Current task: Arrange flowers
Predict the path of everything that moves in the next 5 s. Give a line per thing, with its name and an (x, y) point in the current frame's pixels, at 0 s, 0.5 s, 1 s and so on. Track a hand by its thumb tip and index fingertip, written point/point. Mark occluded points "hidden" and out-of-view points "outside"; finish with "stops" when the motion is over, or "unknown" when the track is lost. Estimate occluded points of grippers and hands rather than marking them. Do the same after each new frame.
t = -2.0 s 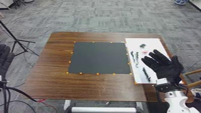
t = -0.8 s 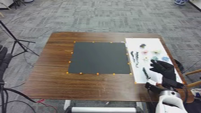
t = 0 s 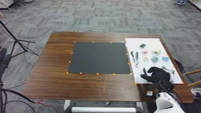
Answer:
single green sprig: (146, 75) (146, 75) (146, 75) (145, 75) (145, 76) (143, 76) (142, 77) (142, 76) (142, 76) (140, 76) (140, 75)
right hand: (141, 76)/(148, 72) (142, 76)/(151, 71) (144, 78)/(150, 73) (144, 78)/(148, 73) (144, 78)/(147, 73) (142, 76)/(146, 72) (141, 74)/(145, 71) (139, 77)/(143, 72) (137, 78)/(141, 73) stops

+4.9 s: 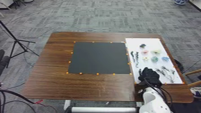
single green sprig: (141, 76) (139, 73) (128, 65) (102, 59) (86, 61) (83, 64) (81, 67) stops
left hand: (0, 55)/(0, 49) (0, 53)/(1, 47) (0, 55)/(1, 49) (0, 59)/(0, 53) (0, 58)/(0, 53) (0, 55)/(0, 50) (0, 52)/(1, 48) (0, 51)/(0, 46) (0, 53)/(3, 49) (0, 54)/(1, 49) (0, 45)/(9, 39)
right hand: (139, 78)/(142, 73) (136, 73)/(139, 69) (125, 65)/(127, 62) (100, 62)/(102, 58) (84, 63)/(86, 58) (81, 66)/(83, 60) (78, 68)/(80, 63) (78, 68)/(79, 62) (76, 67)/(81, 61) (97, 56)/(102, 52) (124, 55)/(131, 50)

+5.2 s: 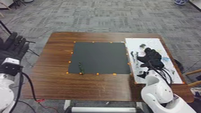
branched green sprig: (166, 74) hidden hidden hidden (160, 58) (139, 61) (117, 63) (95, 65) (96, 66) stops
left hand: (0, 38)/(15, 33) (0, 39)/(15, 32) (0, 40)/(13, 34) (0, 40)/(12, 35) (0, 41)/(10, 36) (1, 41)/(13, 36) (2, 40)/(16, 35) (3, 40)/(19, 35) (1, 41)/(16, 35) (0, 43)/(15, 36) (0, 44)/(15, 37)
right hand: (137, 58)/(145, 51) (157, 66)/(163, 62) (159, 64)/(165, 60) (161, 62)/(167, 58) (164, 61)/(168, 56) (141, 62)/(145, 58) (119, 63)/(122, 59) (96, 64)/(100, 60) (97, 60)/(103, 55) (96, 59)/(104, 55) (96, 61)/(104, 57)

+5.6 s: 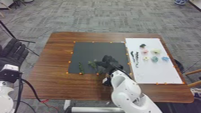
forked dark green sprig: (135, 59) (135, 59) (135, 59) (135, 59) (135, 59) (129, 60) (121, 59) (114, 65) (115, 65) (117, 66) (118, 68)
left hand: (0, 46)/(14, 39) (0, 46)/(14, 39) (0, 46)/(14, 39) (0, 46)/(14, 40) (0, 45)/(16, 40) (1, 45)/(17, 40) (1, 44)/(17, 39) (2, 42)/(19, 37) (2, 41)/(18, 36) (0, 41)/(17, 35) (0, 40)/(16, 35)
right hand: (95, 63)/(103, 60) (108, 63)/(114, 58) (120, 62)/(126, 57) (130, 61)/(135, 56) (131, 61)/(135, 56) (128, 62)/(131, 57) (121, 62)/(123, 58) (114, 68)/(116, 64) (114, 66)/(118, 62) (118, 62)/(126, 60) (121, 60)/(126, 59)

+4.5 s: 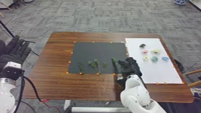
left hand: (0, 41)/(17, 35) (0, 40)/(16, 35) (0, 41)/(16, 35) (0, 41)/(15, 36) (0, 42)/(15, 36) (0, 42)/(15, 36) (0, 41)/(16, 36) (0, 41)/(17, 36) (1, 41)/(18, 37) (1, 42)/(18, 37) (0, 43)/(13, 36)
right hand: (118, 62)/(126, 60) (121, 60)/(126, 59) (113, 63)/(116, 60) (109, 63)/(114, 61) (117, 64)/(115, 58) (113, 69)/(116, 62) (109, 73)/(117, 65) (110, 73)/(116, 64) (111, 72)/(115, 62) (110, 68)/(118, 58) (133, 62)/(140, 51)

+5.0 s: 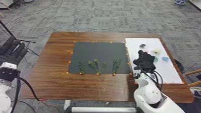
small pale yellow flower: hidden hidden hidden hidden hidden hidden hidden hidden (91, 52) (77, 60) (67, 66)
left hand: (0, 43)/(13, 36) (0, 41)/(6, 35) (0, 41)/(7, 35) (0, 41)/(8, 35) (0, 41)/(9, 35) (0, 41)/(9, 35) (0, 43)/(8, 37) (0, 48)/(4, 42) (0, 53)/(1, 47) (0, 56)/(0, 50) (0, 56)/(1, 50)
right hand: (133, 62)/(140, 51) (138, 61)/(144, 51) (140, 60)/(144, 51) (141, 60)/(145, 51) (141, 60)/(145, 52) (142, 60)/(145, 54) (136, 59)/(137, 54) (117, 56)/(118, 52) (99, 54)/(98, 50) (78, 60)/(75, 56) (68, 66)/(64, 62)

